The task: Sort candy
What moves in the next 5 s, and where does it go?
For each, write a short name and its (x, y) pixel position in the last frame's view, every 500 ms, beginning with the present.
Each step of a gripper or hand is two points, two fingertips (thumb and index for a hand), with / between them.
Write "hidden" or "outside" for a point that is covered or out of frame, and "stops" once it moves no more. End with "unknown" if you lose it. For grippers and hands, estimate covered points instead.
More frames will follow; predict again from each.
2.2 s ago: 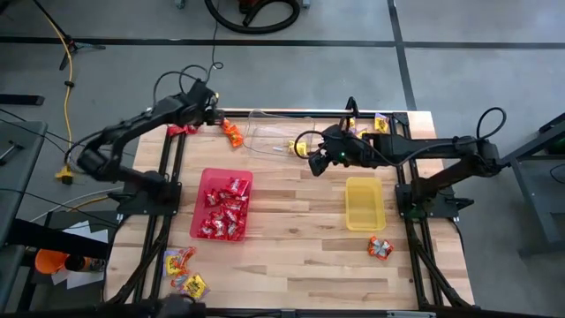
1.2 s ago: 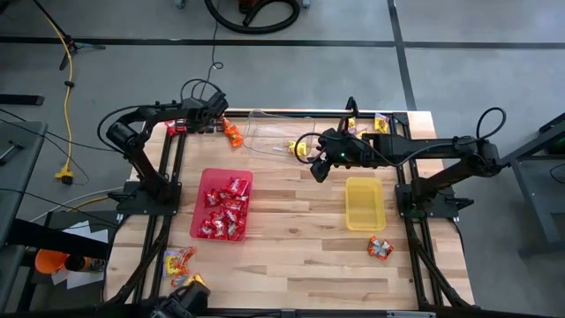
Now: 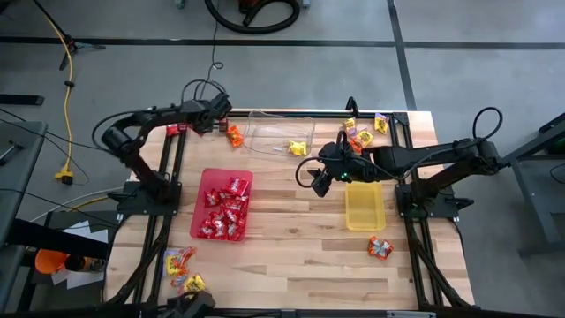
red candy packet: (198, 129) hidden hidden (215, 201) stops
hand on the left: outside outside outside outside outside outside (195, 307)/(184, 302) (201, 311)/(187, 304) (205, 304)/(188, 298) (207, 299)/(188, 293) (209, 293)/(189, 288)
robot's left gripper: (202, 124)/(202, 124) (211, 124)/(211, 124) (216, 193)/(216, 193) (214, 197)/(215, 198) (220, 172)/(227, 179) (196, 119)/(207, 119) (190, 121)/(197, 114) (185, 131)/(189, 124) (180, 130)/(182, 123) (175, 133)/(177, 126) (181, 138)/(182, 132)
robot's right gripper: (308, 170)/(317, 160) (309, 170)/(317, 159) (309, 164)/(317, 154) (306, 154)/(316, 144) (307, 152)/(316, 142) (306, 147)/(316, 138) (306, 150)/(315, 140) (310, 140)/(318, 128) (315, 131)/(322, 120) (323, 124)/(329, 114) (327, 131)/(333, 121)

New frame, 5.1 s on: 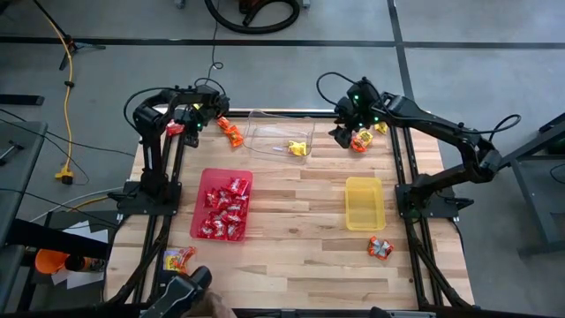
hand on the left: (209, 292)/(189, 287) (198, 286)/(177, 281) (187, 280)/(166, 274) (177, 274)/(154, 268) (181, 287)/(162, 280) (192, 302)/(173, 294) (198, 306)/(179, 298) (203, 307)/(183, 298) outside outside outside
robot's left gripper: (181, 139)/(182, 132) (190, 140)/(191, 139) (198, 90)/(198, 90) (182, 102)/(182, 102) (179, 110)/(179, 110) (184, 118)/(184, 118) (179, 116)/(179, 116) (182, 128)/(182, 128) (181, 131)/(181, 131) (212, 136)/(212, 136) (207, 139)/(207, 139)
robot's right gripper: (329, 134)/(335, 124) (330, 137)/(334, 126) (324, 130)/(329, 119) (323, 128)/(328, 118) (324, 128)/(329, 118) (322, 125)/(327, 115) (323, 126)/(328, 116) (323, 126)/(329, 116) (323, 126)/(328, 116) (314, 122)/(319, 112) (283, 134)/(286, 126)

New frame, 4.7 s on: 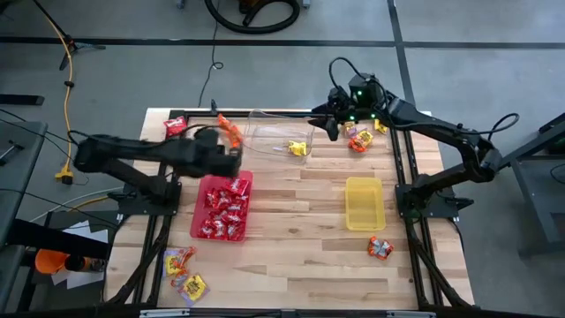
hand on the right: outside outside outside outside outside outside (292, 297)/(308, 287) (290, 299)/(307, 290) (288, 309)/(304, 301) outside outside
robot's left gripper: (219, 146)/(219, 146) (203, 142)/(203, 142) (202, 137)/(202, 137) (208, 133)/(208, 133) (191, 122)/(191, 122) (186, 131)/(186, 131) (175, 139)/(175, 139) (155, 137)/(155, 137) (129, 129)/(129, 129) (110, 113)/(110, 113) (119, 105)/(119, 105)
robot's right gripper: (307, 123)/(311, 113) (266, 138)/(271, 130) (227, 138)/(230, 132) (230, 124)/(230, 123) (241, 110)/(241, 110) (250, 102)/(250, 102) (262, 85)/(262, 85) (266, 82)/(266, 82) (259, 92)/(259, 92) (259, 95)/(259, 95) (260, 97)/(260, 97)

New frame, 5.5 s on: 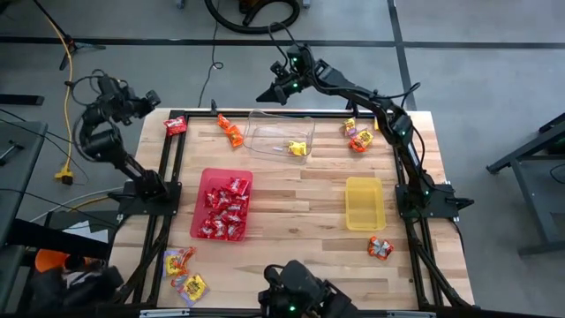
robot's left gripper: (155, 110)/(155, 110) (163, 122)/(163, 122) (160, 126)/(164, 123) (162, 124)/(167, 121) (167, 124)/(171, 121) (164, 127)/(164, 127) (157, 116)/(157, 116) (162, 121)/(163, 120) (161, 122)/(166, 119) (168, 125)/(172, 122) (168, 124)/(169, 124)

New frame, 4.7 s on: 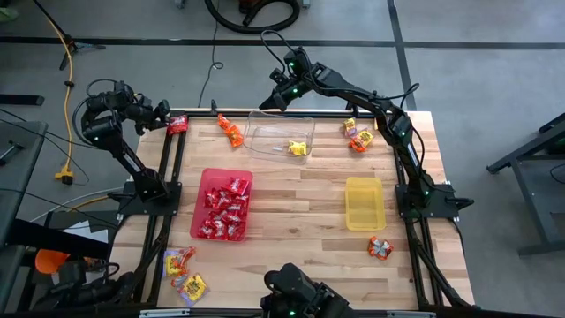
red candy packet: (177, 125) (174, 123) (156, 109) (138, 117) (135, 126) (169, 125) (173, 122) (144, 81) (116, 39) (163, 49) (183, 61)
robot's left gripper: (169, 125)/(172, 122) (168, 123)/(168, 123) (146, 104)/(146, 104) (128, 116)/(128, 116) (126, 127)/(126, 127) (162, 128)/(162, 128) (160, 122)/(160, 122) (127, 79)/(127, 79) (103, 41)/(103, 41) (151, 47)/(151, 47) (171, 60)/(171, 60)
robot's right gripper: (259, 109)/(259, 109) (259, 109)/(259, 109) (259, 109)/(259, 109) (259, 109)/(259, 109) (259, 109)/(259, 109) (259, 107)/(259, 107) (264, 97)/(264, 97) (263, 98)/(263, 98) (262, 97)/(262, 97) (261, 94)/(261, 94) (257, 97)/(257, 97)

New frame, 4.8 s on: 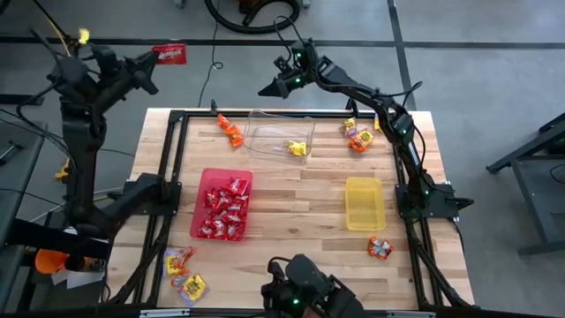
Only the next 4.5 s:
red candy packet: (169, 54) (202, 72) (277, 121) (272, 137) (258, 158) (235, 182) (222, 197) (215, 201) stops
robot's left gripper: (161, 53)/(161, 53) (198, 68)/(198, 68) (271, 115)/(271, 115) (265, 119)/(265, 119) (251, 147)/(251, 147) (224, 181)/(224, 181) (218, 188)/(219, 191) (221, 175)/(224, 184) (223, 160)/(227, 169) (222, 159)/(227, 167)
robot's right gripper: (258, 95)/(258, 95) (255, 96)/(255, 96) (264, 87)/(264, 87) (304, 124)/(304, 124) (302, 149)/(302, 149) (282, 149)/(282, 149) (281, 153)/(281, 153) (291, 155)/(291, 153) (320, 202)/(323, 192) (363, 254)/(373, 247)

